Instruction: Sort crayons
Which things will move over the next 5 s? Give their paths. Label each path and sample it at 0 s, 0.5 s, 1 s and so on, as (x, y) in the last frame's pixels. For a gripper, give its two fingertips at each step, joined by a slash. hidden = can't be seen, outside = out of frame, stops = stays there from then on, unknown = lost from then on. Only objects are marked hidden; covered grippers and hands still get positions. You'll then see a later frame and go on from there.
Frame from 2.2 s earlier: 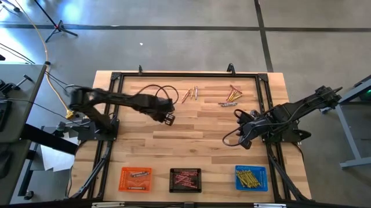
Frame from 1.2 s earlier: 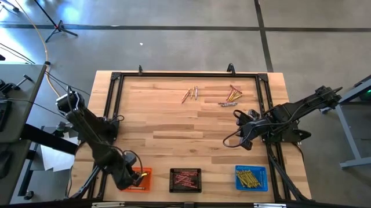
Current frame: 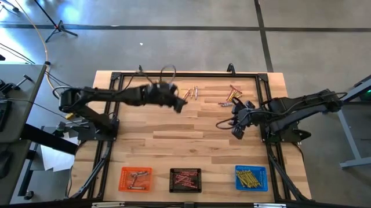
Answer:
robot's left gripper: (186, 102)/(187, 103) (194, 91)/(196, 92) (195, 86)/(197, 88) (195, 91)/(197, 92) (195, 94)/(198, 94) (197, 98)/(200, 98) (196, 97)/(198, 97) (195, 96)/(198, 97) stops
robot's right gripper: (229, 123)/(231, 120) (228, 111)/(231, 109) (233, 107)/(236, 104) (238, 105)/(241, 103) (243, 107)/(245, 104) stops

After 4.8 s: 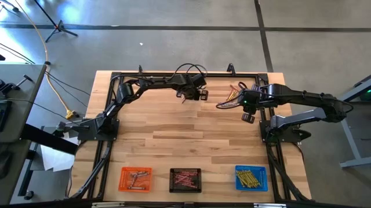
robot's left gripper: (195, 98)/(197, 99) (187, 96)/(189, 97) (187, 99)/(189, 100) (180, 99)/(182, 100) (181, 91)/(182, 92) (184, 93)/(186, 94) (185, 95)/(186, 96) (183, 97)/(184, 99) (180, 91)/(181, 92) (184, 91)/(185, 93) (186, 93)/(187, 95)
robot's right gripper: (245, 107)/(246, 104) (244, 107)/(245, 103) (243, 106)/(245, 103) (243, 105)/(244, 101) (239, 103)/(242, 100) (239, 102)/(242, 98) (247, 90)/(250, 87) (242, 102)/(244, 99) stops

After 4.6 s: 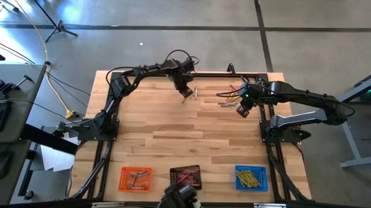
robot's left gripper: (184, 93)/(185, 94) (185, 94)/(186, 95) (181, 86)/(183, 89) (176, 86)/(179, 89) (181, 90)/(184, 93) (182, 93)/(184, 95) (182, 84)/(183, 87) (172, 64)/(174, 66) (169, 76)/(170, 78) (173, 81)/(174, 83) (187, 83)/(188, 85)

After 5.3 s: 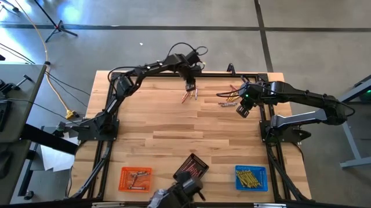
robot's left gripper: (193, 81)/(194, 83) (183, 78)/(184, 79) (181, 91)/(182, 92) (185, 96)/(186, 98) (185, 96)/(186, 98) (185, 97)/(186, 98) (184, 100)/(186, 101) (187, 98)/(189, 100) (178, 91)/(179, 93) (163, 69)/(165, 71) (142, 53)/(144, 55)
robot's right gripper: (241, 102)/(244, 99) (241, 102)/(244, 99) (241, 102)/(244, 99) (241, 102)/(244, 99) (235, 100)/(237, 96) (228, 95)/(230, 91) (226, 93)/(229, 90) (221, 97)/(223, 94) (204, 95)/(207, 93) (196, 96)/(198, 96) (194, 94)/(197, 93)

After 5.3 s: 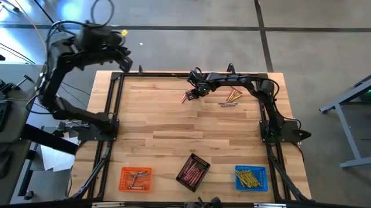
silver crayon: hidden hidden hidden (192, 86) (191, 85) (190, 86) (178, 100) (138, 153) (130, 177) (137, 181) (137, 181)
robot's left gripper: (127, 49)/(130, 51) (117, 47)/(120, 49) (127, 62)/(130, 64) (176, 72)/(176, 74) (190, 79)/(191, 82) (190, 77)/(191, 79) (183, 89)/(183, 89) (141, 149)/(141, 149) (132, 172)/(134, 173) (146, 167)/(148, 168) (157, 118)/(159, 119)
robot's right gripper: (196, 96)/(199, 95) (199, 97)/(200, 97) (199, 95)/(200, 95) (194, 87)/(195, 87) (192, 88)/(192, 87) (191, 87)/(191, 87) (205, 93)/(208, 90) (217, 104)/(220, 101) (217, 105)/(219, 101) (212, 100)/(215, 96) (192, 100)/(196, 98)

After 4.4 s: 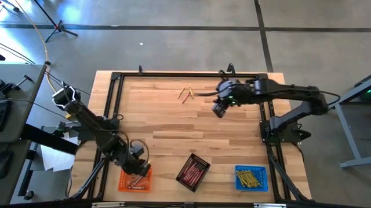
gold crayon: (191, 94) hidden hidden hidden hidden hidden hidden hidden hidden (247, 178) (247, 178)
robot's left gripper: (140, 173)/(142, 174) (158, 126)/(160, 127) (145, 98)/(146, 100) (127, 84)/(127, 86) (123, 80)/(124, 82) (120, 76)/(122, 78) (123, 74)/(124, 75) (138, 78)/(139, 80) (145, 82)/(146, 84) (145, 78)/(146, 80) (142, 70)/(144, 73)
robot's right gripper: (214, 101)/(218, 97) (194, 100)/(198, 98) (188, 95)/(192, 93) (191, 96)/(194, 94) (197, 99)/(198, 99) (205, 99)/(205, 99) (230, 131)/(230, 131) (250, 177)/(250, 177) (250, 183)/(254, 183) (241, 162)/(246, 160) (234, 112)/(238, 111)

